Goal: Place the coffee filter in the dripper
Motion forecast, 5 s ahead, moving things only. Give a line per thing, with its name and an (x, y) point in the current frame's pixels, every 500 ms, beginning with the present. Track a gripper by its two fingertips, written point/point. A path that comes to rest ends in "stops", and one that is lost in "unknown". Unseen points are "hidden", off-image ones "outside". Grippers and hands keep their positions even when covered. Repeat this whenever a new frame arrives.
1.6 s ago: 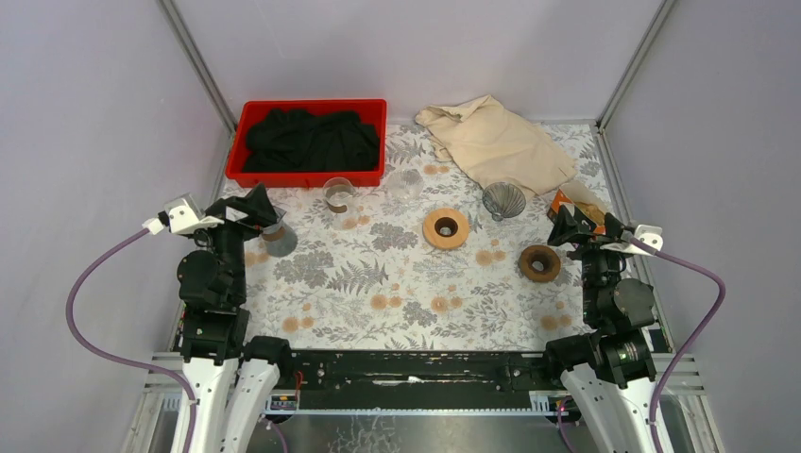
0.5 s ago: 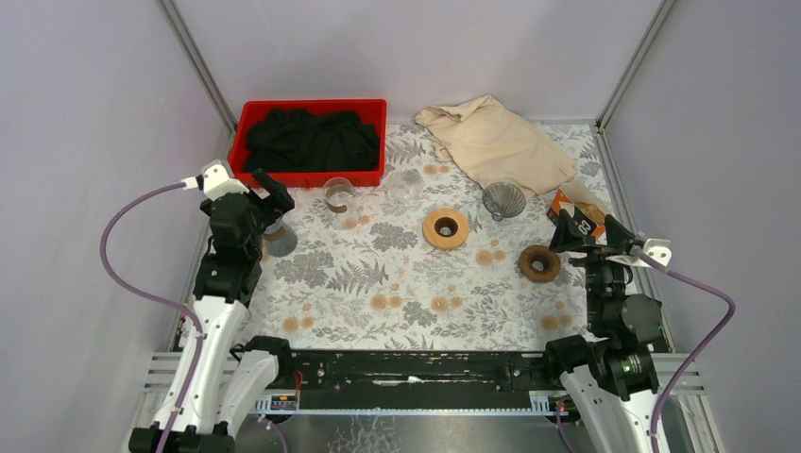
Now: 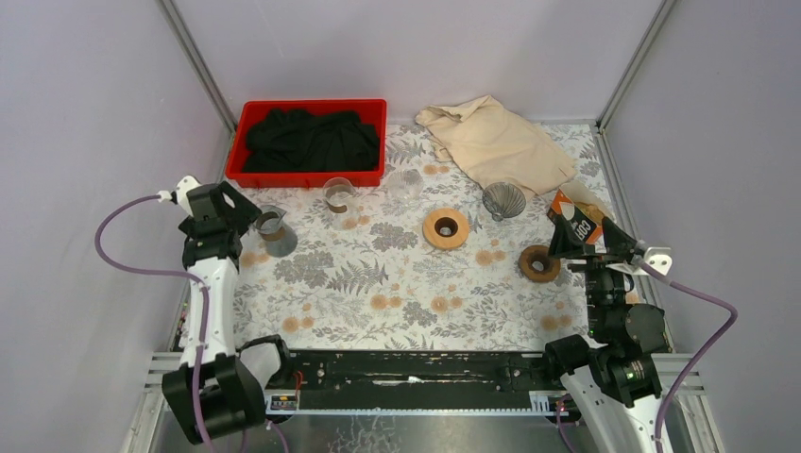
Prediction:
grey glass carafe: (278, 233) (279, 232) (281, 231) (284, 231) (292, 229) (313, 229) (351, 247) (387, 260) (410, 267) stops
robot's left gripper: (225, 232)/(249, 208) (239, 223)/(248, 214) (247, 218)/(255, 210) (257, 217)/(265, 210) (269, 215)/(269, 214) (282, 220)/(282, 220) (326, 236)/(326, 236) (372, 247)/(372, 247) (399, 251)/(399, 251) (394, 249)/(402, 250) (374, 229)/(400, 232)
robot's right gripper: (560, 213)/(603, 215) (559, 215)/(601, 217) (559, 216)/(602, 217) (558, 216)/(601, 217) (559, 216)/(602, 217) (559, 216)/(602, 217) (559, 216)/(602, 217) (557, 216)/(600, 218) (556, 216)/(599, 218) (555, 215)/(598, 217) (544, 205)/(585, 208)

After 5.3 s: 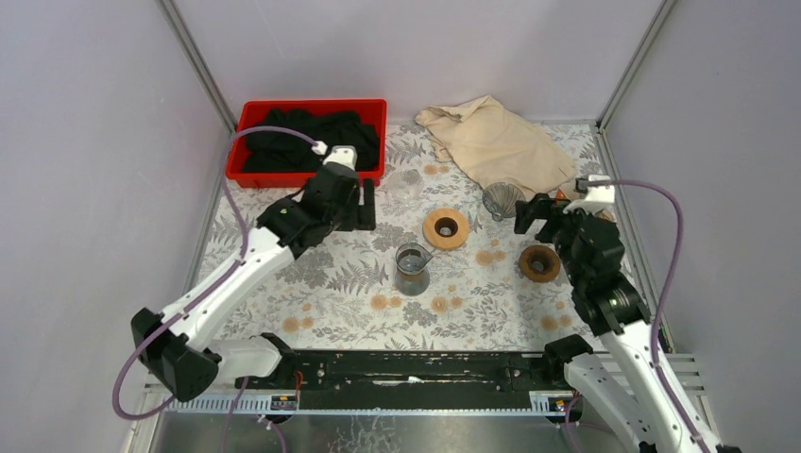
light wooden ring: (446, 228) (446, 228) (446, 228) (446, 228) (446, 228) (446, 227) (448, 220) (442, 211) (421, 229) (411, 244) (409, 252)
robot's left gripper: (337, 213)/(371, 214) (307, 219)/(344, 219) (301, 219)/(337, 219) stops
robot's right gripper: (518, 201)/(556, 204) (484, 210)/(518, 212) (457, 208)/(487, 210) (448, 221)/(476, 221) (449, 226)/(473, 225) (453, 228)/(468, 227) (456, 224)/(471, 223) (455, 202)/(472, 199) (429, 227)/(444, 220) (415, 243)/(429, 234) (415, 251)/(429, 242)

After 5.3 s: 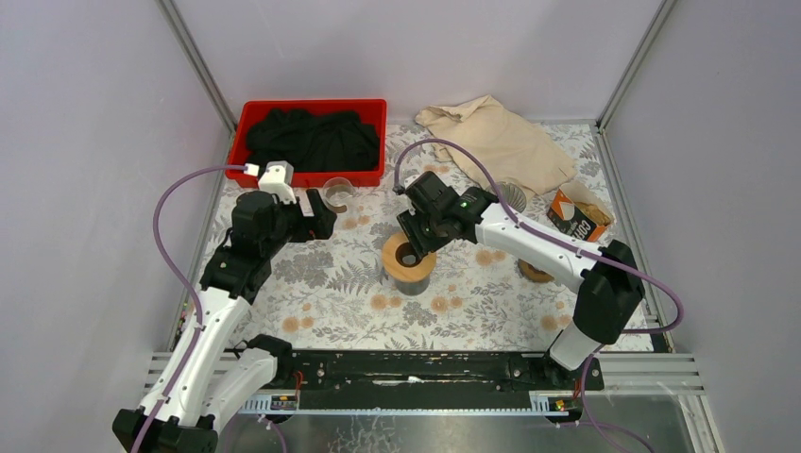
clear glass dripper: (403, 186) (403, 186) (403, 186) (403, 186) (402, 187) (401, 187) (400, 189) (402, 186) (412, 172) (410, 183) (405, 215)
robot's left gripper: (301, 214)/(335, 213) (302, 215)/(336, 214) (303, 215)/(337, 215) (303, 215)/(337, 214) (303, 215)/(337, 214) (303, 215)/(337, 214) (302, 215)/(336, 214) (303, 215)/(337, 214) (313, 219)/(345, 217) (329, 217)/(357, 212) (344, 215)/(368, 208)
robot's right gripper: (416, 252)/(430, 243) (418, 251)/(432, 242) (413, 249)/(437, 235) (419, 215)/(449, 201) (423, 182)/(451, 179) (415, 181)/(436, 182) (414, 188)/(420, 189) (419, 189)/(420, 189) (429, 168)/(430, 168) (434, 177)/(435, 177) (418, 216)/(419, 215)

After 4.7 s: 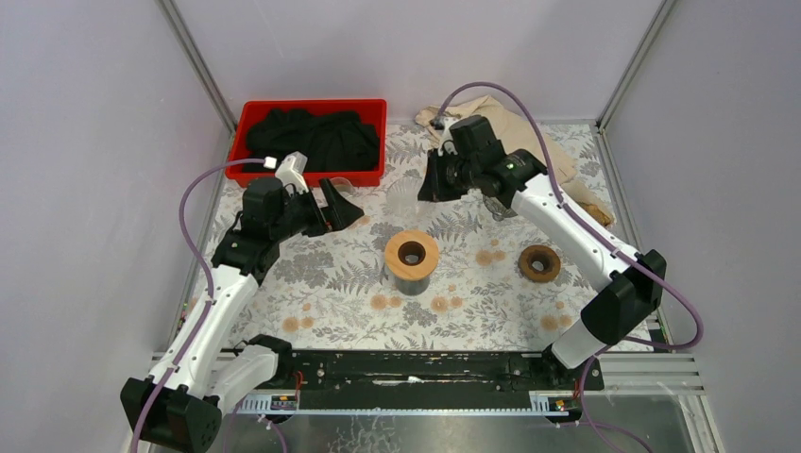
clear glass dripper: (403, 199) (407, 229) (410, 242) (412, 246) (412, 247) (412, 247) (412, 247) (411, 246) (410, 243) stops
robot's left gripper: (336, 216)/(362, 210) (353, 218)/(377, 212) (373, 228)/(394, 224) (387, 236)/(403, 234) (391, 239)/(402, 238) (393, 241)/(402, 240) (397, 241)/(399, 241) (396, 240)/(398, 240) (397, 239)/(398, 238) (394, 236)/(397, 236) (389, 238)/(395, 238)
robot's right gripper: (421, 196)/(422, 196) (419, 222)/(420, 222) (423, 234)/(424, 234) (421, 236)/(422, 235) (418, 237)/(423, 235) (420, 232)/(425, 231) (424, 234)/(425, 234) (423, 233)/(423, 233) stops

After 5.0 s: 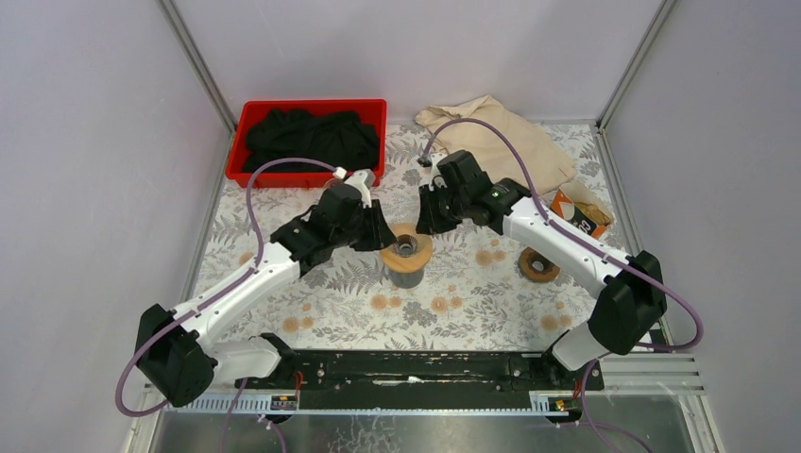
orange coffee filter box: (579, 214) (579, 214) (579, 215) (577, 217) (577, 218) (576, 218) (576, 219) (567, 214) (556, 216) stops
robot's left gripper: (388, 238)/(395, 238) (372, 229)/(393, 228) (346, 207)/(375, 208) (319, 206)/(350, 209) stops
robot's right gripper: (418, 230)/(420, 230) (416, 223)/(434, 217) (470, 194)/(498, 191) (531, 175)/(563, 182) (559, 174)/(580, 184) (560, 183)/(568, 187) (559, 195)/(559, 195) (550, 196)/(550, 196) (539, 209)/(539, 209) (539, 204)/(547, 201) (564, 191)/(592, 196)

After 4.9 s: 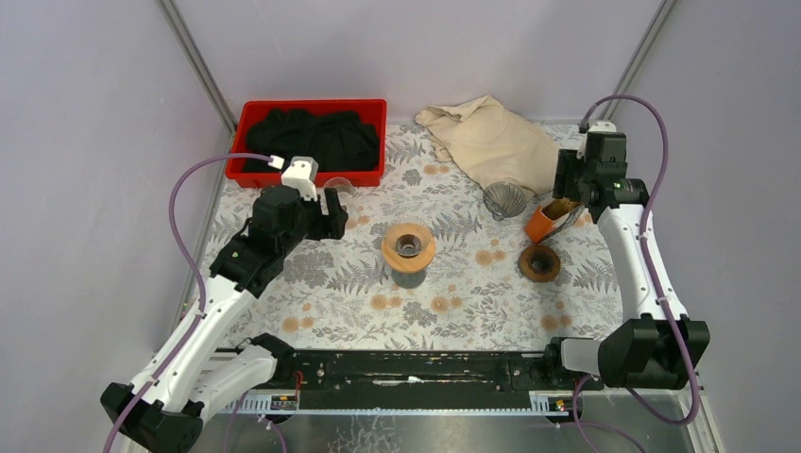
robot's right gripper: (561, 188)/(588, 190) (567, 207)/(586, 215) (572, 212)/(575, 213) (571, 205)/(572, 205) (569, 197)/(580, 199) (572, 193)/(577, 194) stops

